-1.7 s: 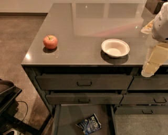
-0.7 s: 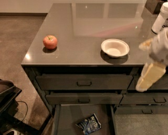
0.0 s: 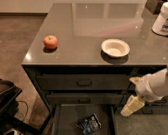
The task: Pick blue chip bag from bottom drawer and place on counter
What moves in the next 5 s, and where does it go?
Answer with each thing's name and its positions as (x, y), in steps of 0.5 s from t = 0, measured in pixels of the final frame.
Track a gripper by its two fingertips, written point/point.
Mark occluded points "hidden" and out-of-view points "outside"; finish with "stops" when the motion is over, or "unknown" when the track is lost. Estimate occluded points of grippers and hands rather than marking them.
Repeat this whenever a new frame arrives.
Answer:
robot gripper: (130, 79)/(123, 114) (125, 91)/(116, 124) (121, 102)/(109, 134) (113, 115)/(102, 134) (113, 114)/(101, 134) (109, 112)/(98, 134) (104, 112)/(94, 134) (100, 113)/(91, 134) (99, 114)/(90, 134) (96, 113)/(86, 133) (96, 113)/(85, 132)

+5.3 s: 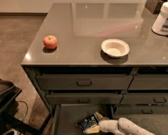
blue chip bag: (89, 125) (89, 125) (89, 125) (89, 125) (89, 125) (89, 125) (87, 125) (86, 125) (85, 126) stops
robot gripper: (96, 113)/(86, 132) (98, 112)/(89, 130) (101, 111)/(92, 128) (101, 113)/(91, 129) (100, 114)/(91, 130) (98, 115)/(88, 132) (96, 117)/(86, 133) (94, 119)/(87, 130) (91, 121)/(88, 127) (90, 122)/(89, 125) (90, 122)/(89, 124)

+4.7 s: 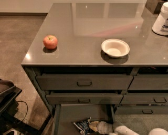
blue chip bag: (84, 127) (84, 126) (84, 126) (85, 127) (85, 127) (84, 127) (83, 129) (84, 130) (84, 125) (82, 115) (80, 104)
robot gripper: (90, 123)/(89, 125) (90, 121)/(89, 124) (90, 121)/(90, 123) (91, 121)/(90, 123) (91, 121)/(90, 122) (90, 121)/(89, 123) (88, 123)/(87, 125) (88, 124)/(87, 127) (88, 116)/(87, 119) (85, 104)/(85, 107) (83, 93)/(82, 96)

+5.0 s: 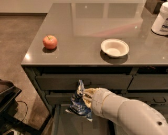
blue chip bag: (80, 104) (81, 104) (78, 93) (74, 77) (70, 60) (61, 48) (57, 40) (57, 36) (57, 34) (65, 23) (69, 21)
robot gripper: (83, 93)/(82, 96) (84, 93)/(83, 97) (81, 82)/(81, 85) (77, 64)/(77, 68) (72, 47)/(73, 51) (62, 35)/(63, 40) (56, 28)/(57, 32) (54, 25)/(56, 29) (54, 21)/(56, 26) (62, 10)/(64, 15) (65, 8)/(67, 13)

